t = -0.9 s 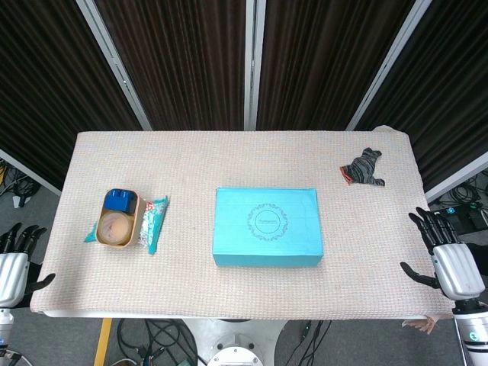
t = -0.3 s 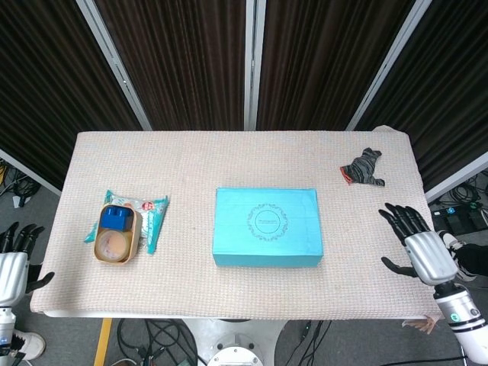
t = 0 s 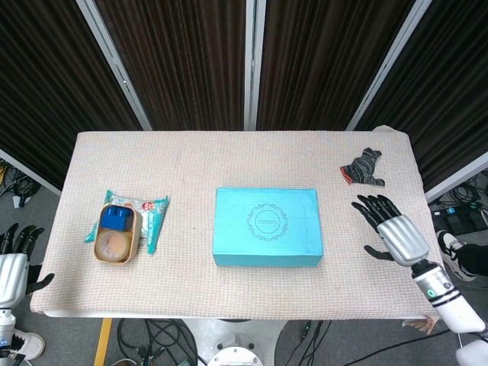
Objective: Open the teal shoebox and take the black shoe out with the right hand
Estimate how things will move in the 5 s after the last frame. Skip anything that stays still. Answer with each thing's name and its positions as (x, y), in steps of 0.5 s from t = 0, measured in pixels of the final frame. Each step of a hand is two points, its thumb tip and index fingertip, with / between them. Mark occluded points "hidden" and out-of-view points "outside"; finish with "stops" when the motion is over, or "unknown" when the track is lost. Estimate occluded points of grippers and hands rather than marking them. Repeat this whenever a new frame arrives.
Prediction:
teal shoebox: (268, 227) (268, 227) (246, 228) (239, 231) (239, 217) (242, 201) (242, 199) (242, 200) (242, 200) (249, 199) (261, 196)
black shoe: hidden hidden hidden hidden (240, 217) (241, 215) (241, 216) (242, 217) (242, 217) (247, 218) (260, 208)
left robot hand: (53, 275)/(43, 230) (52, 277)/(42, 231) (56, 278)/(46, 232) (58, 279)/(48, 233) (60, 280)/(49, 235) (57, 282)/(47, 236) (56, 282)/(45, 236) (53, 283)/(40, 237) (50, 284)/(37, 239) (51, 284)/(39, 239) (54, 282)/(42, 238)
right robot hand: (365, 247)/(352, 204) (331, 235)/(310, 197) (303, 233)/(280, 205) (297, 235)/(277, 208) (299, 213)/(292, 174) (314, 169)/(327, 129) (292, 205)/(282, 169) (260, 236)/(235, 204) (245, 240)/(219, 214) (240, 230)/(223, 208) (249, 216)/(233, 196)

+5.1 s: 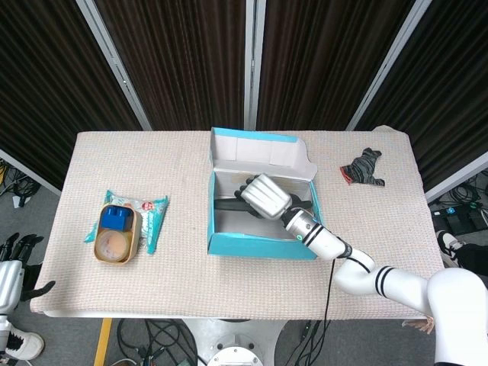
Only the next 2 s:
teal shoebox: (263, 195) (254, 207) stops
black shoe: (262, 205) (252, 225) (283, 208) (340, 195) (345, 204)
right robot hand: (251, 213)/(236, 194) (238, 238)/(224, 228) (277, 222)/(264, 205) (335, 211)/(327, 184) (342, 221)/(330, 189)

